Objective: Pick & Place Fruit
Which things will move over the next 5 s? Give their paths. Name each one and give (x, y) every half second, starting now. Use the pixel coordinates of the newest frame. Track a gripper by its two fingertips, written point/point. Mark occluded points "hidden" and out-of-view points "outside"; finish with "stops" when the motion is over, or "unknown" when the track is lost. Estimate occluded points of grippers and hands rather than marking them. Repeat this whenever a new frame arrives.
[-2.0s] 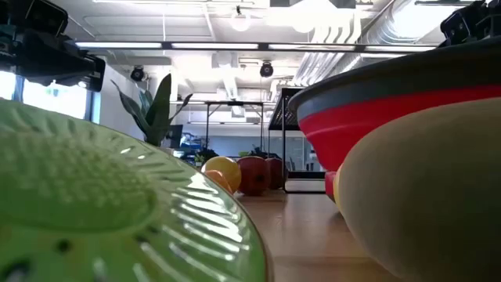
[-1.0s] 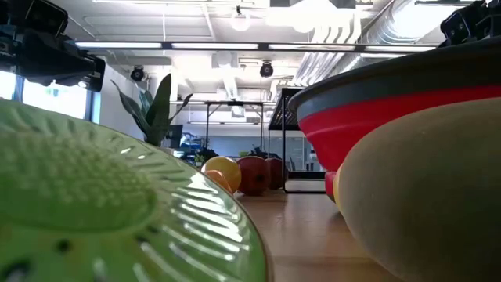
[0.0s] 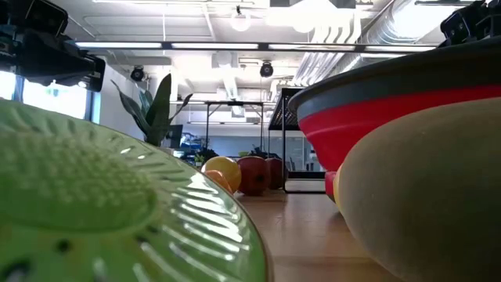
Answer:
robot's left gripper: (91, 70)/(91, 69) (91, 70)/(91, 69) (91, 70)/(91, 69) (92, 70)/(91, 70) (91, 69)/(91, 68) (92, 70)/(91, 69) (118, 63)/(117, 62) (127, 75)/(127, 74) stops
robot's right gripper: (392, 68)/(392, 68) (392, 68)/(392, 68) (392, 68)/(392, 68) (392, 68)/(392, 68) (392, 67)/(392, 67) (392, 67)/(392, 67) (392, 67)/(392, 67) (392, 63)/(392, 64) (394, 50)/(394, 50) (380, 32)/(380, 32) (365, 17)/(365, 17)

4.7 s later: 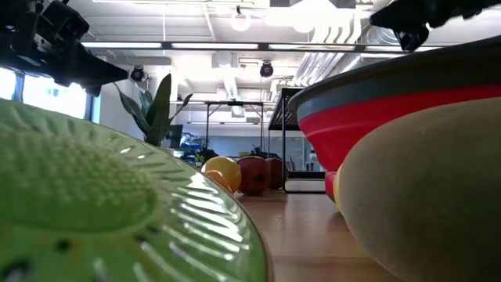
red and grey bowl: (440, 122) (440, 122) (440, 122) (440, 122) (440, 122) (440, 122) (440, 122) (440, 122) (440, 122) (440, 122) (454, 110)
robot's right gripper: (369, 21)/(369, 21) (367, 16)/(367, 17) (398, 32)/(398, 32) (458, 38)/(458, 38) (476, 46)/(477, 51) (477, 62)/(496, 82) (492, 81)/outside (497, 112)/outside (499, 134)/outside outside outside

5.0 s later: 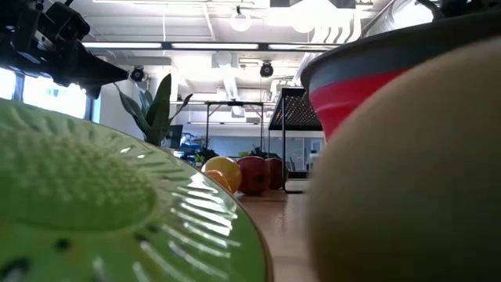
red and grey bowl: (454, 110) (411, 127) (373, 14) (335, 0) (312, 0) (306, 37) (309, 55) (314, 68) (319, 81) (316, 85) (316, 87)
robot's right gripper: outside (464, 112)/(465, 113) (433, 20)/(434, 22) outside outside (335, 42)/(336, 42) (332, 70)/(333, 71) (340, 81)/(341, 81) (343, 88)/(344, 89) (338, 91)/(339, 92) (340, 93)/(341, 93)

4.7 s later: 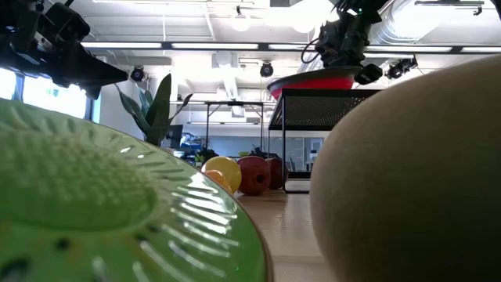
robot's right gripper: (339, 92)/(340, 93) (340, 92)/(341, 93) (343, 95)/(345, 95) (340, 91)/(348, 95) (350, 60)/(356, 64) (366, 12)/(367, 14) outside outside outside (314, 7)/(314, 7) (319, 22)/(319, 22)

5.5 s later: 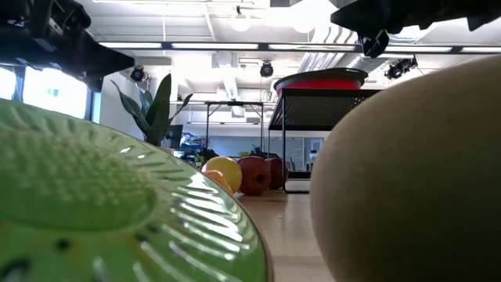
robot's left gripper: (136, 66)/(136, 66) (151, 72)/(151, 72) (173, 75)/(173, 75) (179, 85)/(179, 85) (178, 90)/(178, 89) (182, 83)/(182, 83) (221, 89)/(221, 89) (250, 108)/(250, 108) (261, 116)/(261, 116) (264, 115)/(264, 115) (268, 117)/(268, 117)
robot's right gripper: (330, 17)/(330, 17) outside outside outside outside outside outside outside outside outside outside

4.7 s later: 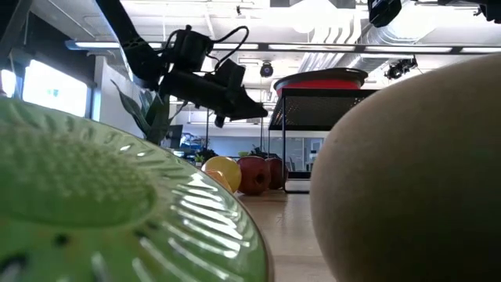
red and grey bowl: (321, 87) (321, 87) (321, 87) (321, 87) (321, 87) (325, 87) (326, 87) (339, 86) (348, 87) (351, 87) (352, 87)
black metal rack: (329, 138) (329, 138) (329, 138) (329, 138) (329, 138) (333, 138) (336, 138) (350, 138) (359, 138) (363, 138) (364, 138)
robot's left gripper: (268, 116)/(268, 116) (267, 119)/(267, 119) (268, 118)/(268, 118) (267, 119)/(267, 119) (269, 116)/(269, 116) (273, 129)/(273, 129) (278, 123)/(278, 123) (297, 131)/(297, 131) (308, 128)/(308, 127) (311, 130)/(311, 130) (296, 139)/(296, 139)

